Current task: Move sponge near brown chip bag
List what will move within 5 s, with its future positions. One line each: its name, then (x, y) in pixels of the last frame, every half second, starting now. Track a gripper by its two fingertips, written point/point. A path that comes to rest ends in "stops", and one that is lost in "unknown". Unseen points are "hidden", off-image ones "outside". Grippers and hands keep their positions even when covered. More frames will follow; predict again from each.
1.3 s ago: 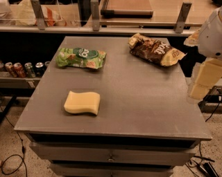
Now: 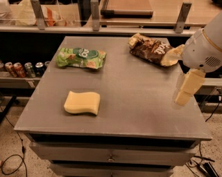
robot gripper: (177, 107)/(166, 56) (165, 111)/(158, 62) (154, 115)/(149, 68) (141, 119)/(140, 73) (124, 122)/(128, 77) (111, 126)/(116, 80) (101, 128)/(107, 83) (97, 128)/(102, 82) (91, 123)/(97, 86) (90, 115)/(95, 90) (90, 112)/(95, 92)

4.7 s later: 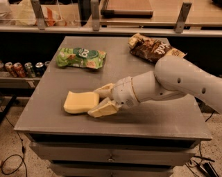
yellow sponge: (82, 102) (83, 103) (83, 103) (89, 98) (100, 91) (114, 83) (125, 73) (131, 66) (136, 63) (139, 63) (140, 63)
robot gripper: (89, 113)/(94, 92) (90, 112)/(95, 92) (91, 112)/(95, 92) (96, 107)/(101, 88) (106, 100)/(112, 83) (119, 92)/(125, 76) (128, 83)/(136, 69) (133, 75)/(142, 63) (137, 71)/(147, 60) (140, 71)/(149, 61) (140, 72)/(153, 60)

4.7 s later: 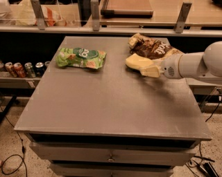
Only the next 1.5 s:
robot gripper: (140, 71)/(150, 61) (139, 73)/(155, 59) (138, 76)/(159, 57) (137, 78)/(162, 56)

